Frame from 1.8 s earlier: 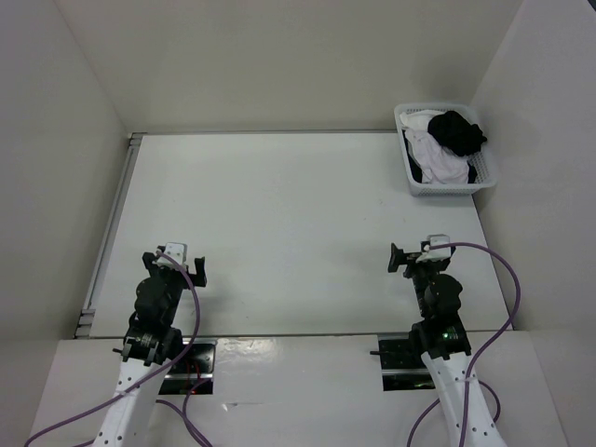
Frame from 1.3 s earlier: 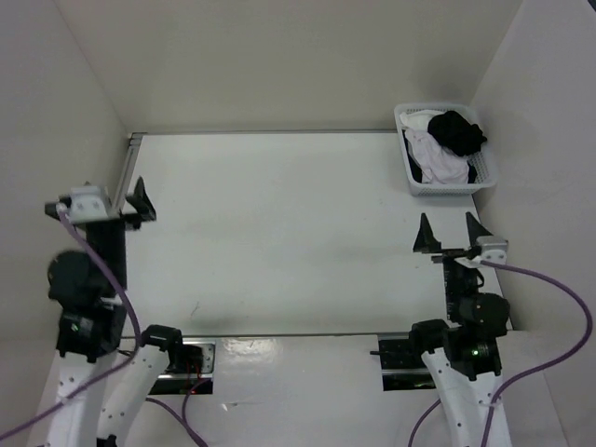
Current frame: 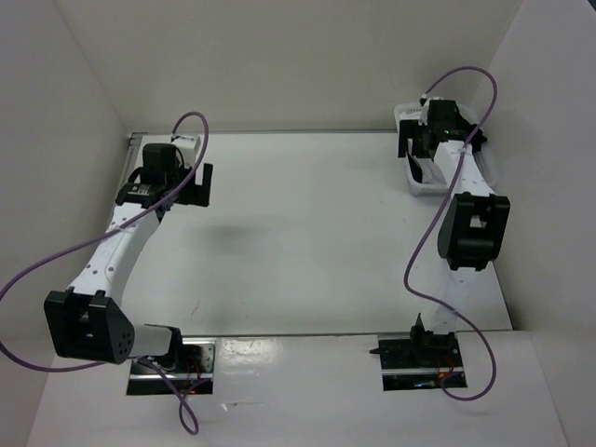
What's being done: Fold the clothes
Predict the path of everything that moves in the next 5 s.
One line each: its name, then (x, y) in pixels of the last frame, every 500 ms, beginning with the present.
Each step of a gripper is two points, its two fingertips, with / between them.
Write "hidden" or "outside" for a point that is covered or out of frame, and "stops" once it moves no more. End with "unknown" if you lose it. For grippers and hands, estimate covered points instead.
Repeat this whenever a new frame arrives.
white tank top: (438, 160) (438, 160) (441, 157) (429, 143) (378, 157) (331, 194) (321, 210) (321, 207) (321, 181) (314, 196) (304, 229)
robot's left gripper: (177, 188)/(208, 194) (189, 193)/(216, 200) (188, 194)/(215, 201) (188, 194)/(215, 201) (180, 187)/(194, 191) (187, 197)/(205, 203) (215, 206)/(229, 213) (180, 202)/(208, 213) (181, 205)/(208, 215) (182, 206)/(207, 215) (186, 206)/(210, 216)
robot's right gripper: (403, 153)/(433, 153) (417, 152)/(441, 153) (433, 139)/(437, 139) (435, 130)/(435, 130) (367, 78)/(368, 77) (339, 218)/(360, 201) (347, 223)/(367, 208) (335, 216)/(337, 215) (300, 134)/(300, 134) (304, 221)/(304, 220) (331, 243)/(343, 219)

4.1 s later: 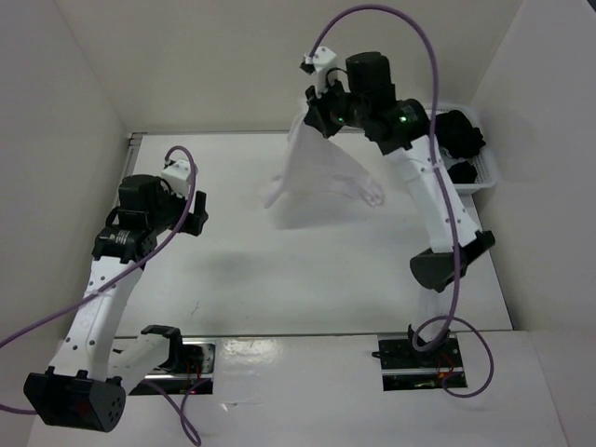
white tank top: (321, 170) (311, 203) (302, 236) (299, 242) (298, 243) (297, 243) (297, 241) (300, 236) (304, 222) stops
robot's left gripper: (181, 205)/(207, 215) (182, 206)/(208, 215) (195, 209)/(216, 217) (243, 226)/(254, 233) (253, 235)/(262, 241) (256, 235)/(261, 237) (264, 230)/(264, 230) (246, 236)/(246, 236) (245, 239)/(245, 239) (237, 230)/(238, 230) (237, 236)/(238, 236)
robot's right gripper: (305, 121)/(305, 121) (316, 268)/(318, 258) (338, 222)/(355, 203) (333, 249)/(349, 232) (332, 256)/(348, 240) (332, 258)/(347, 243) (335, 258)/(343, 250) (346, 223)/(346, 223) (354, 185)/(358, 183) (351, 197)/(364, 191) (341, 219)/(352, 213)

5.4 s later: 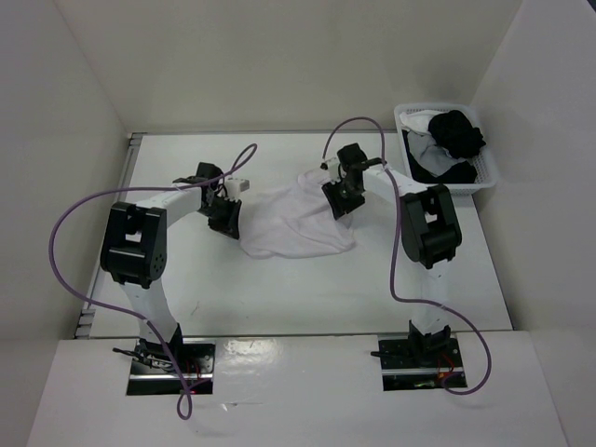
white tank top: (302, 220) (302, 220) (301, 220) (301, 219) (300, 219) (301, 216) (307, 199) (312, 182) (303, 190) (261, 219) (242, 229)
robot's left gripper: (237, 237)/(238, 237) (236, 236)/(237, 236) (236, 236)/(237, 236) (237, 233)/(242, 234) (241, 228)/(245, 228) (243, 228)/(243, 228) (238, 189)/(238, 189) (219, 155)/(219, 155) (209, 151)/(209, 151) (209, 154)/(209, 154) (200, 210)/(200, 210)
robot's right gripper: (335, 218)/(345, 212) (331, 217)/(339, 212) (334, 213)/(336, 212) (335, 213)/(336, 212) (335, 214)/(336, 213) (336, 212)/(336, 212) (343, 175)/(343, 175) (364, 147)/(364, 147) (364, 140)/(368, 138) (348, 151)/(352, 148) (302, 210)/(315, 197)

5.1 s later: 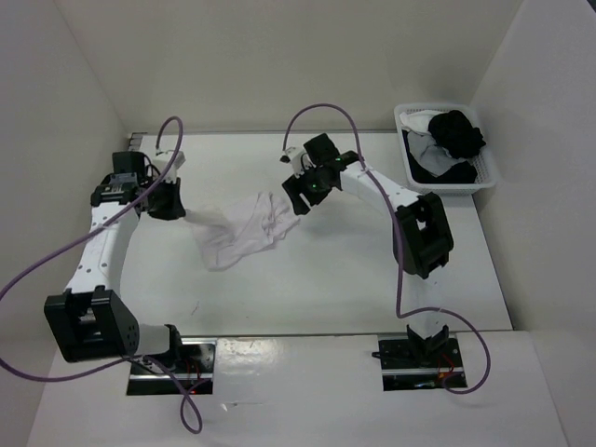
white tank top: (242, 230) (238, 232) (248, 229) (282, 220) (281, 233) (278, 242) stops
robot's left gripper: (186, 212)/(186, 212) (164, 228)/(164, 228) (175, 236)/(175, 236) (188, 226)/(188, 226) (191, 232)/(191, 232) (161, 233)/(161, 233) (165, 240)/(165, 240) (172, 244)/(172, 244) stops
robot's right gripper: (295, 213)/(308, 200) (271, 227)/(283, 213) (288, 219)/(288, 219) (350, 218)/(350, 218) (351, 244)/(351, 244) (350, 258)/(355, 248) (287, 213)/(293, 202) (262, 210)/(268, 202) (256, 212)/(260, 205) (259, 215)/(264, 209) (260, 214)/(265, 208)

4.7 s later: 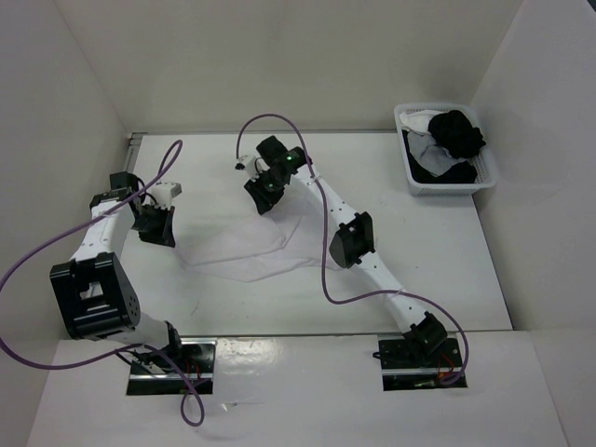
white tank top: (276, 245) (274, 241) (273, 236) (271, 229) (266, 206) (267, 189) (283, 185) (298, 181) (309, 180) (306, 188) (302, 196)
robot's left gripper: (174, 244)/(174, 244) (175, 245)/(175, 245) (175, 245)/(175, 245) (164, 202)/(164, 202) (159, 161)/(159, 161) (163, 155)/(163, 155) (188, 181)/(188, 181) (207, 149)/(207, 149) (231, 136)/(231, 136) (196, 158)/(196, 158) (219, 130)/(219, 130)
robot's right gripper: (260, 214)/(264, 208) (259, 215)/(263, 211) (260, 214)/(260, 214) (276, 163)/(276, 163) (330, 134)/(330, 134) (378, 126)/(378, 126) (424, 156)/(424, 156) (391, 121)/(391, 121) (375, 101)/(375, 101) (425, 124)/(425, 124) (371, 96)/(371, 96)

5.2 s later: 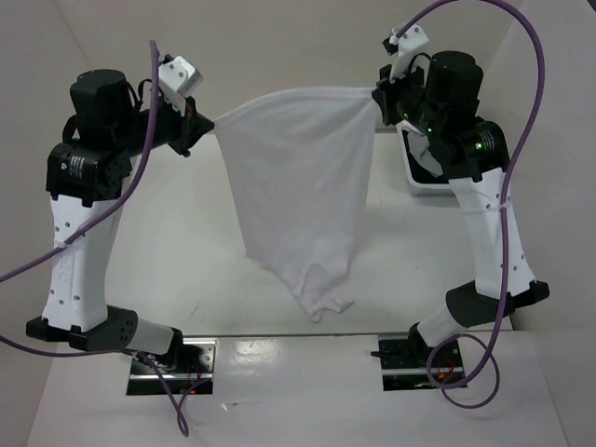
white tank top: (298, 187) (299, 160) (315, 186) (303, 175) (290, 165) (293, 193) (284, 175) (288, 166) (287, 182) (292, 205) (287, 195)
robot's left gripper: (214, 123)/(214, 123) (173, 140)/(173, 140) (185, 122)/(185, 122) (190, 119)/(190, 119) (150, 143)/(150, 143) (153, 131)/(153, 131) (183, 104)/(183, 104) (142, 138)/(142, 138) (129, 122)/(129, 122) (192, 117)/(192, 117) (204, 136)/(204, 136)
robot's right gripper: (374, 92)/(374, 92) (414, 90)/(414, 90) (408, 74)/(408, 74) (380, 82)/(380, 82) (419, 93)/(419, 93) (420, 92)/(420, 92) (384, 79)/(384, 79) (423, 83)/(423, 83) (439, 86)/(439, 86) (379, 92)/(379, 92) (366, 120)/(366, 120)

